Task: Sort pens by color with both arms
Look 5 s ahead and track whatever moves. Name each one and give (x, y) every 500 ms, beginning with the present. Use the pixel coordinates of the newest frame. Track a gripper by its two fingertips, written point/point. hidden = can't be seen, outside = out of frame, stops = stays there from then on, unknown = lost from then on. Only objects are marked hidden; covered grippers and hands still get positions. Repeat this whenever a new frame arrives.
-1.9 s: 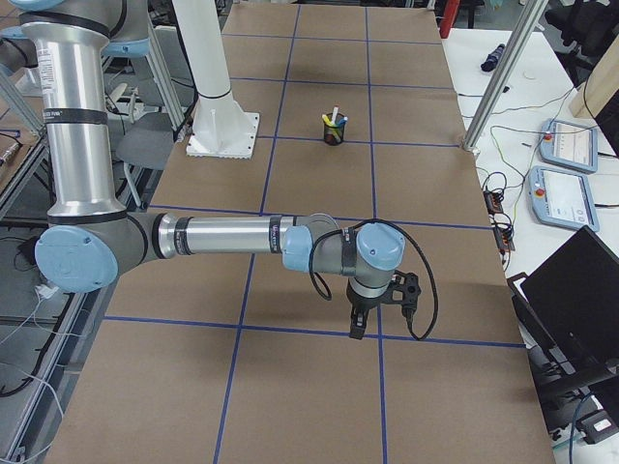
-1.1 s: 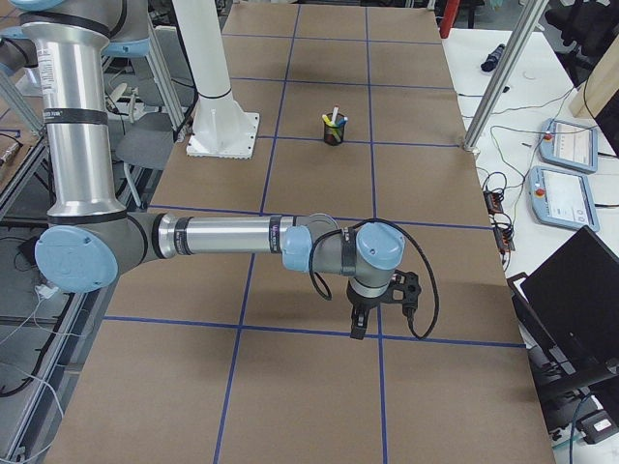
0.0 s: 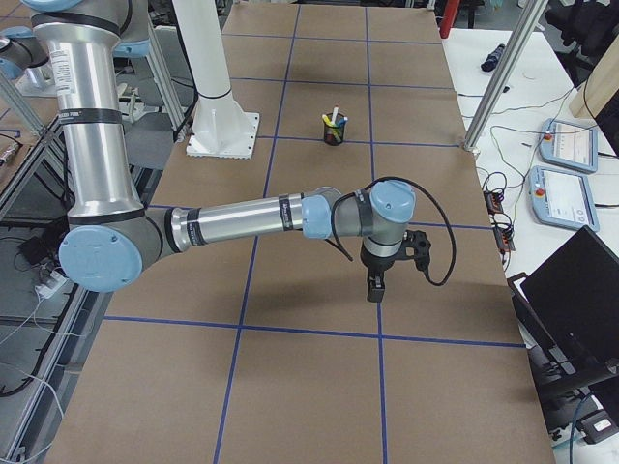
robot's right gripper: (370, 266)/(372, 298) (385, 232)/(394, 258) (387, 185)/(391, 207) (371, 159)/(374, 179) (361, 138)/(360, 159) (356, 124)/(354, 144) (358, 107)/(354, 125) (351, 104)/(348, 121) (345, 108)/(343, 122) (344, 111)/(342, 123) (344, 114)/(342, 125)

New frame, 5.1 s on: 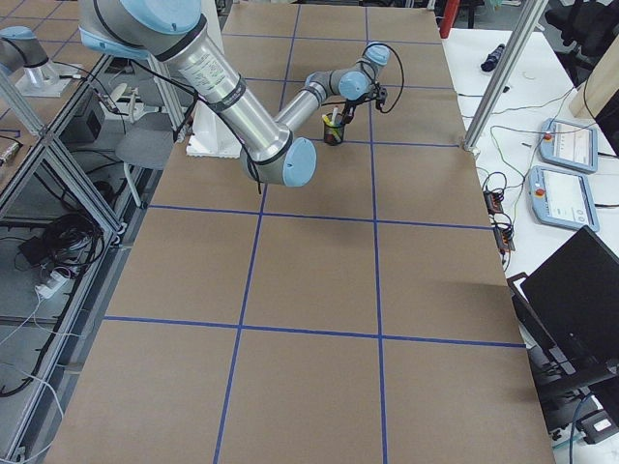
blue pen: (337, 128) (337, 128) (337, 128) (337, 127) (337, 123) (337, 120) (353, 114) (373, 107) (394, 101) (417, 118) (426, 131)
robot's right gripper: (344, 114)/(342, 125) (344, 117)/(343, 125) (344, 117)/(343, 125) (342, 117)/(341, 125) (342, 118)/(341, 123) (344, 113)/(344, 117) (350, 98)/(350, 102) (366, 84)/(366, 88) (396, 89)/(396, 93) (419, 108)/(419, 111) (422, 122)/(421, 126)

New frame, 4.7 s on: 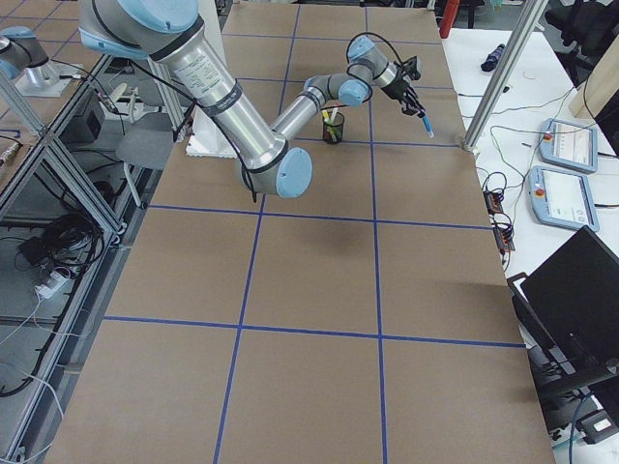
blue pen: (427, 126) (426, 134) (423, 140) (420, 146) (419, 150) (418, 151) (418, 153) (415, 157) (409, 161) (409, 158) (409, 155)
robot's left gripper: outside/(363, 7) (371, 2)/(367, 9) (373, 4)/(369, 11) (375, 4)/(371, 12) (375, 6)/(371, 12) (376, 10)/(372, 16) (376, 11)/(373, 17) (377, 11)/(373, 17) (377, 11)/(373, 17) (380, 10)/(376, 16) (387, 19)/(384, 25)
robot's right gripper: (424, 116)/(424, 120) (417, 126)/(417, 129) (412, 136)/(412, 140) (411, 139)/(411, 142) (408, 141)/(408, 144) (409, 144)/(409, 147) (409, 145)/(409, 148) (409, 146)/(409, 149) (410, 138)/(410, 145) (409, 126)/(409, 143) (424, 124)/(425, 143)

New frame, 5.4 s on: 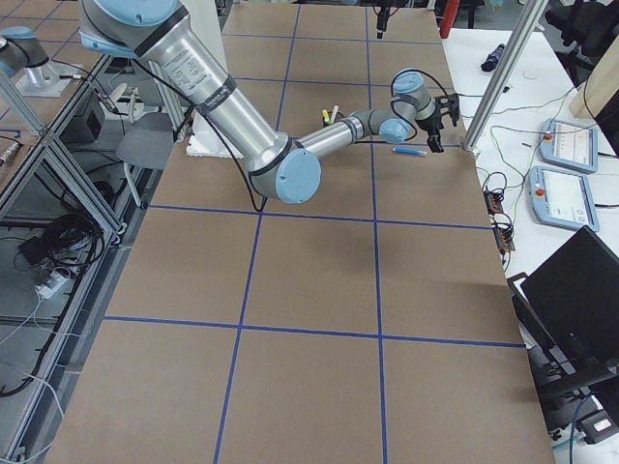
robot's left gripper: (382, 35)/(377, 41) (371, 54)/(361, 60) (364, 66)/(352, 72) (358, 76)/(348, 82) (353, 91)/(346, 96) (345, 97)/(340, 101) (342, 100)/(339, 103) (342, 101)/(339, 104) (340, 102)/(337, 105) (336, 105)/(333, 107) (334, 107)/(331, 109)
robot's right gripper: (445, 130)/(444, 152) (450, 133)/(448, 157) (447, 142)/(444, 165) (446, 147)/(442, 171) (445, 149)/(441, 172) (442, 149)/(438, 172) stops

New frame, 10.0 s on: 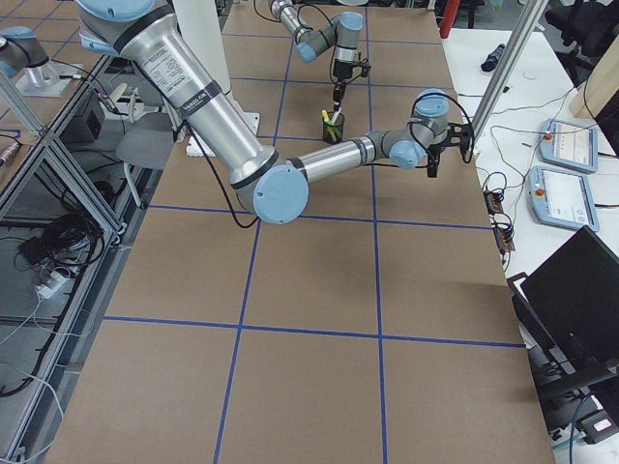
white marker with red cap: (333, 123) (341, 112) (349, 100) (366, 86) (390, 70) (404, 69) (408, 80) (412, 92) (411, 105) (411, 114) (412, 116)
robot's left gripper: (337, 110)/(336, 111) (341, 107)/(340, 108) (347, 94)/(347, 95) (366, 69)/(366, 69) (388, 52)/(388, 53) (404, 60)/(404, 61) (402, 73)/(403, 74) (398, 85)/(399, 87) (395, 102)/(396, 104) (397, 108)/(398, 110) (399, 110)/(400, 113)

